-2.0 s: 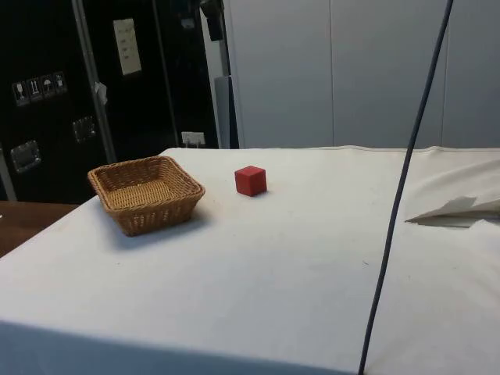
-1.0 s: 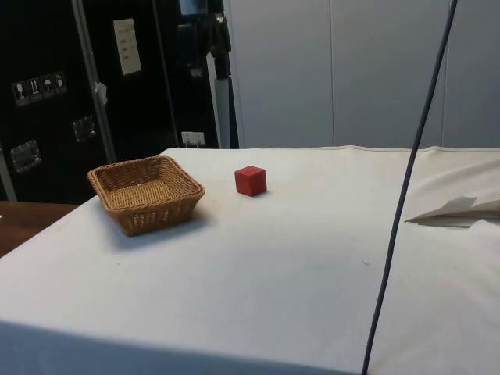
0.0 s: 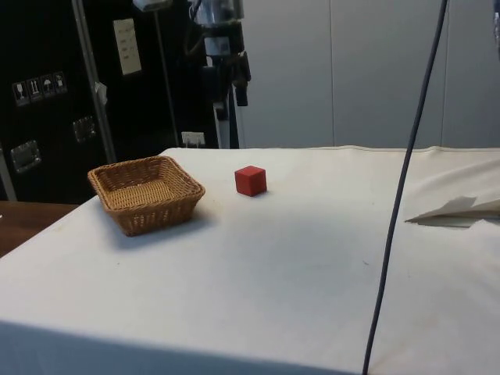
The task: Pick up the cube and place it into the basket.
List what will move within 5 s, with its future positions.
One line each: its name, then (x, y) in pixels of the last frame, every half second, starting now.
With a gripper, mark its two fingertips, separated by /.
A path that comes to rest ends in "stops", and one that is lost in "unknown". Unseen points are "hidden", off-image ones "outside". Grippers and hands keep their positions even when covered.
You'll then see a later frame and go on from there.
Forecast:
red cube: (251, 180) (251, 180) (251, 180) (251, 180) (251, 180) (251, 180) (251, 180) (252, 180) (252, 179) (253, 179) (239, 159)
robot gripper: (223, 120)/(242, 105) (230, 131)/(250, 115) (235, 143)/(256, 127) (235, 155)/(259, 138) (235, 167)/(261, 150) (235, 176)/(264, 159) (236, 184)/(266, 167) (239, 184)/(264, 167) (241, 185)/(263, 167) (244, 186)/(262, 167) (229, 165)/(247, 148)

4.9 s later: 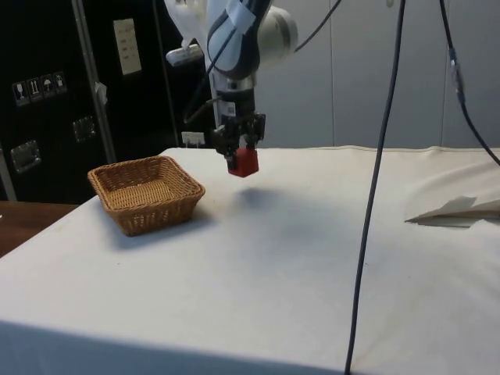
red cube: (243, 162) (223, 146) (200, 138) (179, 143) (158, 148) (144, 158) (143, 175) (142, 186) stops
robot gripper: (233, 168)/(252, 151) (212, 152)/(231, 134) (187, 145)/(209, 127) (166, 149)/(188, 132) (144, 154)/(167, 137) (130, 163)/(154, 147) (129, 180)/(152, 164) (126, 189)/(153, 173) (120, 187)/(156, 172) (120, 167)/(160, 153) (125, 146)/(166, 132)

